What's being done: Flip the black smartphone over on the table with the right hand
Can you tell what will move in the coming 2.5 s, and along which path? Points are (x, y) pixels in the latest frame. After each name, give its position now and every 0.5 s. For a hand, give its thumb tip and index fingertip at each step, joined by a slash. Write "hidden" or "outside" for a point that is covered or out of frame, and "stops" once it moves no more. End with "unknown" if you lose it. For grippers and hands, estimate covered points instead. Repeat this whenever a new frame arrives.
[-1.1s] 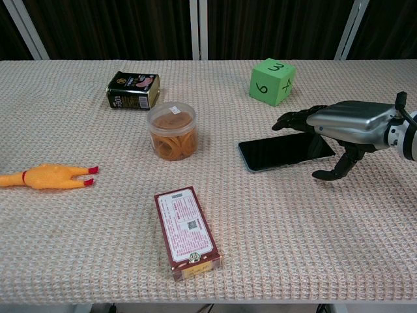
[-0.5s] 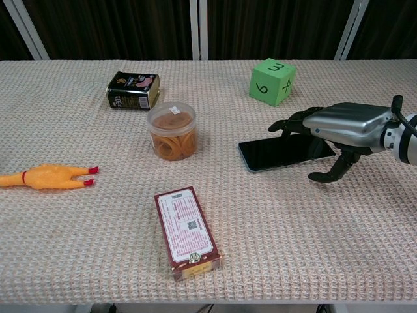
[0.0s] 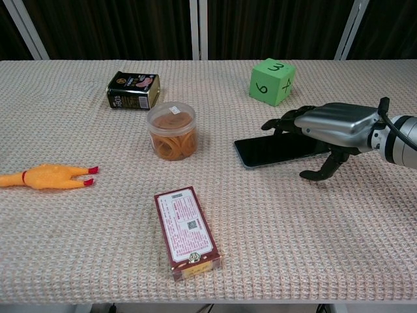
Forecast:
black smartphone with teal back: (283, 149) (276, 143) (272, 143) (293, 136) (299, 148) (296, 151)
right robot hand: (301, 174)/(263, 128) (287, 168)/(256, 134) (272, 154)/(251, 138) (296, 125)/(274, 122) (299, 133)/(262, 110) (332, 90)/(306, 27)

